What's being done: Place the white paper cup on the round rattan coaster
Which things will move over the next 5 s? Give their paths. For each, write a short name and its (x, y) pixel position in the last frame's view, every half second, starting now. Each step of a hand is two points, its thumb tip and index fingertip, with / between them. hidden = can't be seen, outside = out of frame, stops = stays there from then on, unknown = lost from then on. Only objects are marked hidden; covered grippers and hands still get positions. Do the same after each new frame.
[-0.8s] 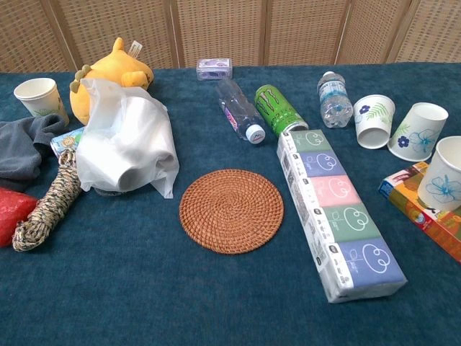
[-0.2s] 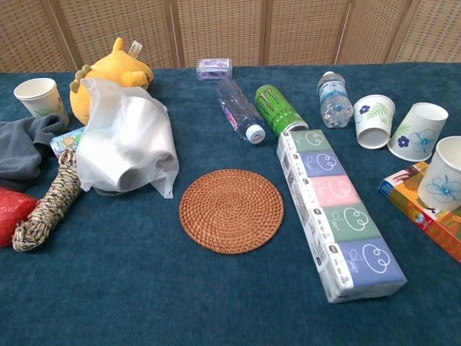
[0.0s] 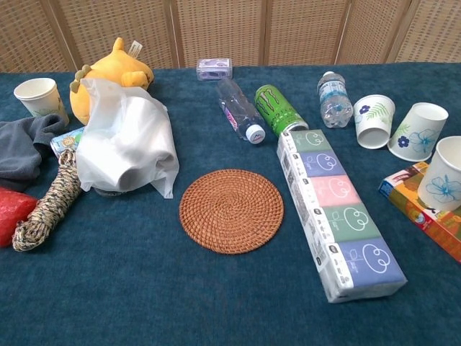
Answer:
white paper cup with blue flowers: (449, 173) (449, 173) (449, 173) (449, 173) (445, 171) (371, 158) (303, 156) (251, 172) (222, 190) (228, 182) (240, 181)
five-fingered robot hand: outside outside outside outside (460, 188)/(451, 140) (385, 175)/(372, 125) (316, 173)/(303, 122) (262, 188)/(255, 139) (230, 204)/(226, 159) (236, 194)/(233, 150) (248, 192)/(238, 137)

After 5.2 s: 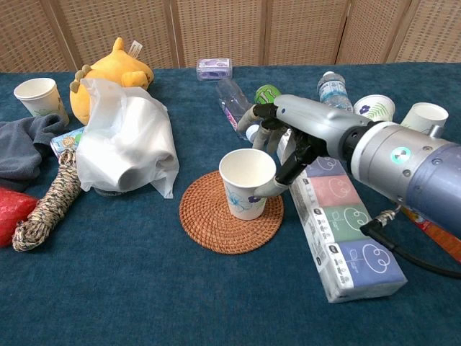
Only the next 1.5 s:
five-fingered robot hand: (254, 193)/(239, 130) (272, 149)/(256, 68) (400, 98)/(387, 15) outside

